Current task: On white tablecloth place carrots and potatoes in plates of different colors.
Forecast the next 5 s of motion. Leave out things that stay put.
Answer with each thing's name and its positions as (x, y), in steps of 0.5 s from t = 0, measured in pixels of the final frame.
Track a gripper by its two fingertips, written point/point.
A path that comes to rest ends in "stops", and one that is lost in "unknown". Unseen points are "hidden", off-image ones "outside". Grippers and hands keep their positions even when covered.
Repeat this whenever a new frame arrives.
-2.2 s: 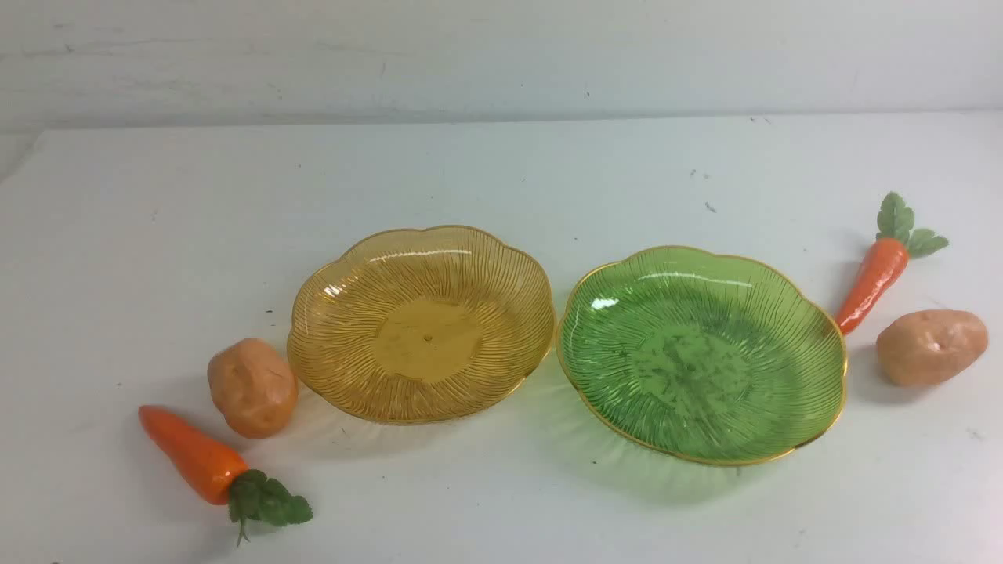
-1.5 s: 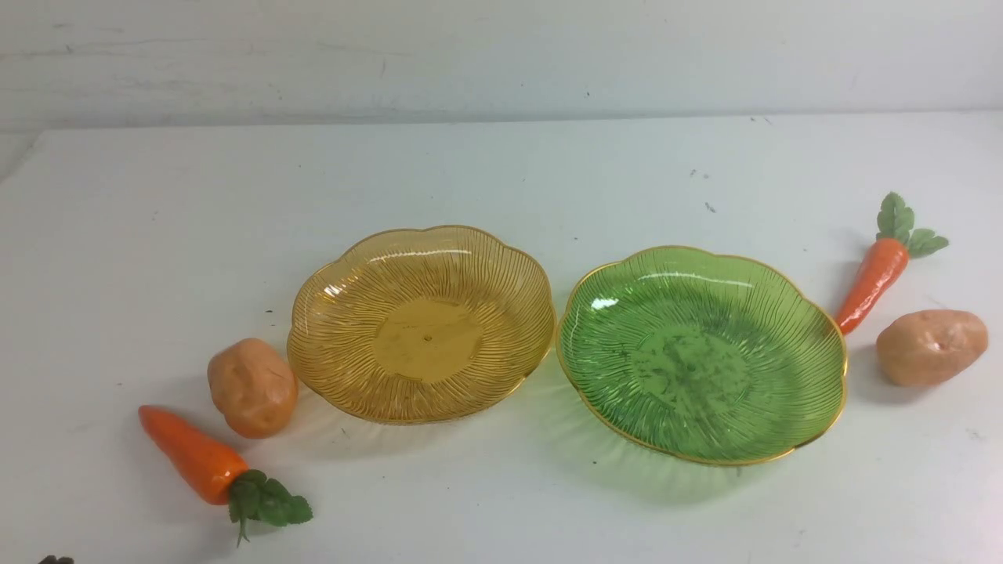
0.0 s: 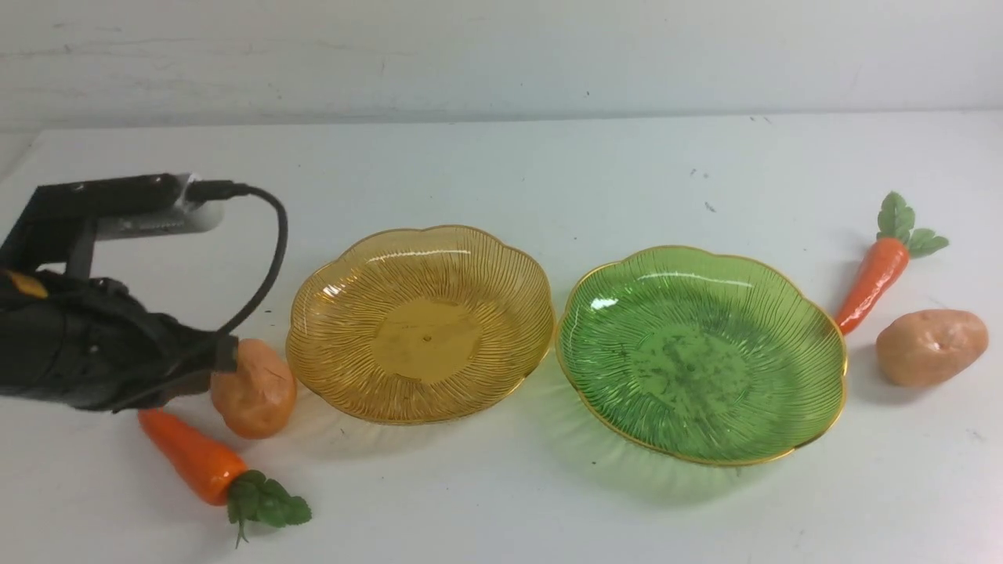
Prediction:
small round potato: (252, 387) (252, 387) (250, 384) (276, 352) (348, 285) (398, 316) (371, 334) (380, 323) (382, 327) (387, 317) (389, 315)
large oblong potato: (931, 346) (931, 346) (931, 346) (931, 346) (931, 346) (931, 346) (931, 346) (942, 320) (958, 284) (641, 264) (490, 316)
left gripper: (210, 382)/(163, 401) (242, 367)/(183, 373) (266, 381)/(182, 387) (299, 357)/(230, 357) (365, 291)/(307, 279) (411, 318)/(366, 306) (384, 323)/(340, 313) (324, 292)/(273, 287) (280, 277)/(218, 278) (269, 283)/(203, 283) (218, 294)/(147, 295)
right gripper: outside outside outside (979, 466)/(980, 500) (998, 450)/(1000, 483) outside outside (947, 282)/(1000, 289) (923, 256)/(1000, 283) (602, 237)/(676, 253) (457, 281)/(527, 294)

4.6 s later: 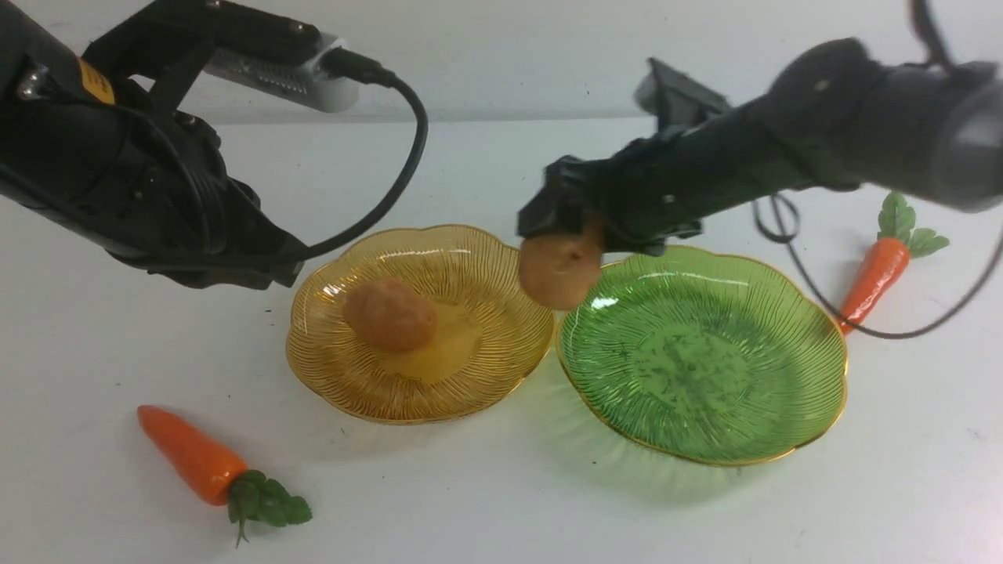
large oblong potato: (561, 260) (472, 331) (463, 325) (472, 324) (483, 321) (498, 315) stops
thick carrot with dark leaves: (219, 470) (219, 470) (219, 470) (219, 470) (248, 434) (201, 429) (403, 238) (590, 310) (679, 356) (688, 368) (688, 368)
left gripper: (268, 285)/(202, 285) (205, 296)/(133, 298) (124, 371)/(77, 368) (172, 415)/(150, 421) (260, 421)/(177, 456) (232, 450)/(174, 461) (426, 284)/(378, 279) (610, 348)/(558, 336) (645, 318)/(604, 304) (562, 211)/(537, 201) (472, 178)/(450, 170)
right gripper: (523, 233)/(596, 246) (440, 293)/(509, 306) (558, 213)/(607, 206) (732, 233)/(752, 229) (777, 235)/(809, 226) (777, 235)/(809, 226) outside outside (978, 180)/(1001, 185) (908, 222)/(963, 234) (864, 267)/(918, 279)

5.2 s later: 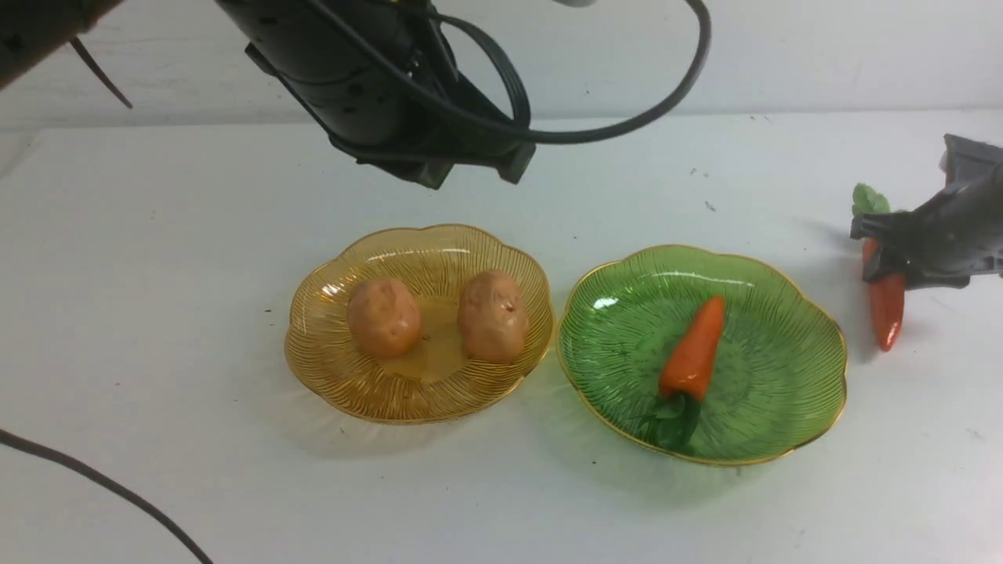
slender carrot with green leaves: (884, 268) (954, 121) (785, 307) (746, 344) (739, 343) stops
left gripper: (437, 186)/(414, 179) (386, 124)/(340, 119) (298, 209)/(254, 197) (245, 239)/(204, 229) (201, 255)/(162, 249) outside outside outside outside outside outside
right gripper: (865, 279)/(906, 287) (931, 136)/(987, 150) (782, 277)/(844, 284) outside outside outside outside outside outside outside outside

